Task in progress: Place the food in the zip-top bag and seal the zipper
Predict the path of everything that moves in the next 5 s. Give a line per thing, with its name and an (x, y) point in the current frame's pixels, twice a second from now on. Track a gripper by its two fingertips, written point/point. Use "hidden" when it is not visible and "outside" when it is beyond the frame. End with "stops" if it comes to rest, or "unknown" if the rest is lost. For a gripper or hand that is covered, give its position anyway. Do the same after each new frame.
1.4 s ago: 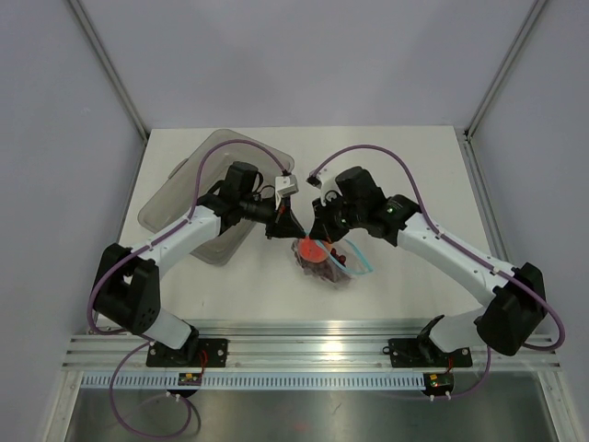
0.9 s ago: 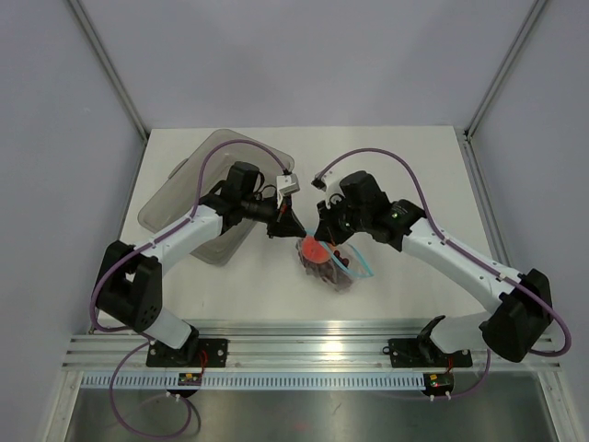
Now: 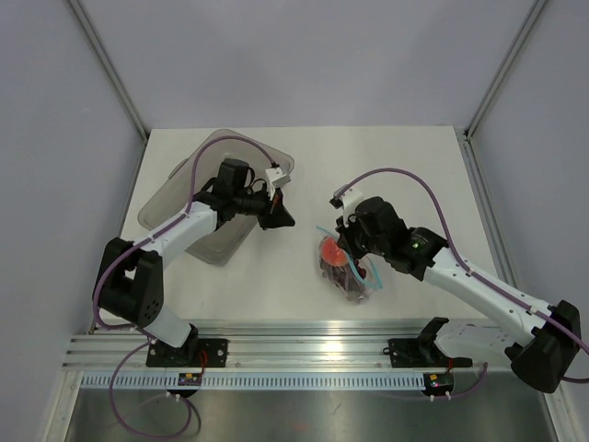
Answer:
clear zip-top bag with blue zipper: (349, 266) (351, 267) (349, 268) (349, 269) (348, 271) (347, 271) (347, 270) (339, 262) (323, 248) (316, 239) (340, 240)
orange-red peach: (335, 251) (337, 254) (334, 256) (333, 257) (332, 258) (332, 258) (332, 255) (325, 246) (311, 232) (304, 225) (327, 225)
bunch of dark purple grapes: (346, 277) (348, 278) (347, 279) (346, 279) (345, 280) (345, 280) (345, 278) (338, 270) (325, 258) (318, 249) (342, 249)
robot's left gripper: (296, 223)/(296, 223) (298, 219)/(302, 233) (314, 217)/(313, 240) (323, 235)/(321, 249) (328, 236)/(327, 243) (327, 244)/(327, 244) (328, 241)/(328, 241) (322, 231)/(322, 232) (299, 215)/(300, 215) (291, 211)/(291, 211) (318, 181)/(318, 181)
robot's right gripper: (340, 242)/(340, 242) (341, 244)/(341, 244) (338, 246)/(338, 246) (337, 247)/(337, 247) (336, 248)/(336, 248) (336, 248)/(336, 248) (338, 246)/(338, 246) (342, 247)/(342, 247) (345, 247)/(345, 247) (347, 245)/(347, 245) (374, 220)/(374, 220)

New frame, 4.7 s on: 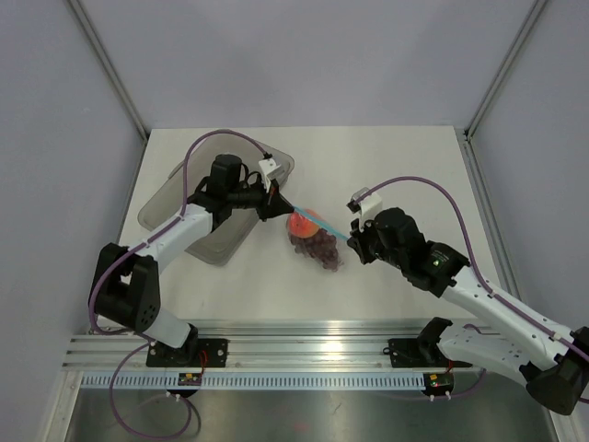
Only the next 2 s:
clear zip-top bag with blue zipper: (317, 238) (356, 242) (396, 246) (390, 262) (380, 269)
orange-red peach: (304, 224) (344, 227) (384, 230) (375, 245) (364, 252)
bunch of dark purple grapes: (318, 248) (360, 251) (402, 254) (401, 263) (393, 267)
robot's left gripper: (293, 208)/(293, 208) (328, 161)/(334, 174) (303, 130)/(323, 153) (248, 164)/(278, 179) (220, 198)/(253, 206)
robot's right gripper: (351, 240)/(351, 240) (390, 208)/(390, 208) (369, 219)/(404, 212) (365, 203)/(400, 201) (360, 203)/(394, 204)

